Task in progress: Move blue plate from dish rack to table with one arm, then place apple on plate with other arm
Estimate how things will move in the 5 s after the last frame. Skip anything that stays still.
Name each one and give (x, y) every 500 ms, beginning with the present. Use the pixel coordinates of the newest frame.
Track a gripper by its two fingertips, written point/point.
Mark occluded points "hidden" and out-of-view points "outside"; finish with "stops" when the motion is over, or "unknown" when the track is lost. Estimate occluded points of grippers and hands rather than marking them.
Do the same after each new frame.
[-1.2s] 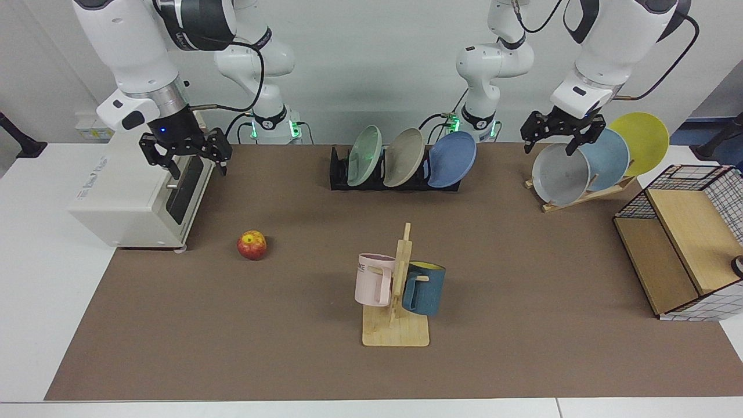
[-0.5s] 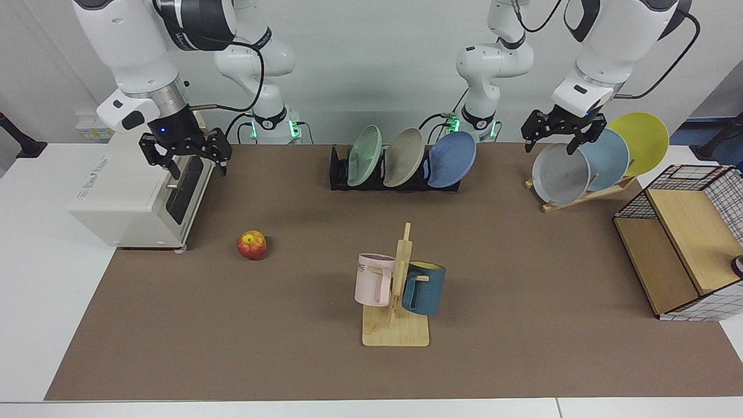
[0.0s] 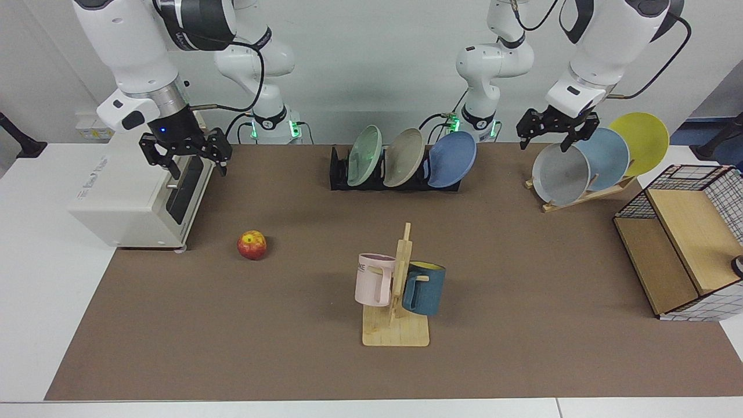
blue plate: (450, 159) (450, 159) (450, 159) (453, 159) (460, 159) (458, 173) (425, 202) (392, 221) (376, 229) stops
red apple: (252, 245) (252, 245) (252, 245) (252, 245) (252, 245) (252, 245) (251, 245) (247, 240) (244, 228) (270, 217) (325, 211)
left gripper: (176, 178)/(224, 174) (176, 178)/(224, 174) (179, 185)/(227, 182) (196, 210)/(242, 207) (229, 246)/(268, 243) (234, 250)/(268, 248) (237, 252)/(268, 251) (233, 245)/(264, 245) (229, 234)/(262, 234) (255, 223)/(288, 223) (311, 217)/(341, 217)
right gripper: (521, 149)/(563, 151) (484, 150)/(521, 154) (461, 154)/(487, 158) (465, 153)/(479, 156) (476, 151)/(484, 154) (480, 166)/(486, 167) (448, 197)/(453, 199) (414, 216)/(420, 218) (399, 221)/(410, 226) (420, 216)/(439, 222) (466, 192)/(493, 196)

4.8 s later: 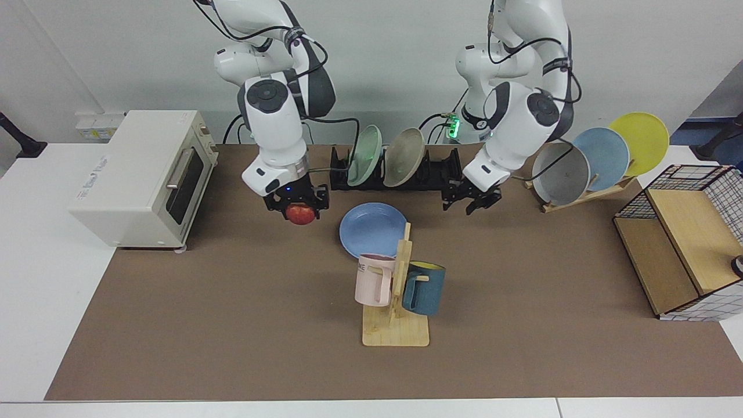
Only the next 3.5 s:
red apple: (301, 211) (354, 212) (367, 222) (373, 223) stops
left gripper: (286, 217)/(317, 217) (340, 218)/(369, 218) (353, 228)/(381, 228) (358, 228)/(388, 228) (326, 227)/(362, 227) (258, 225)/(301, 222) (196, 208)/(243, 205) (182, 190)/(230, 187)
right gripper: (445, 209)/(468, 214) (492, 171)/(523, 175) (509, 154)/(553, 159) (514, 156)/(559, 159) (515, 156)/(561, 159) (517, 156)/(563, 159) (524, 157)/(569, 159) (526, 157)/(571, 159)

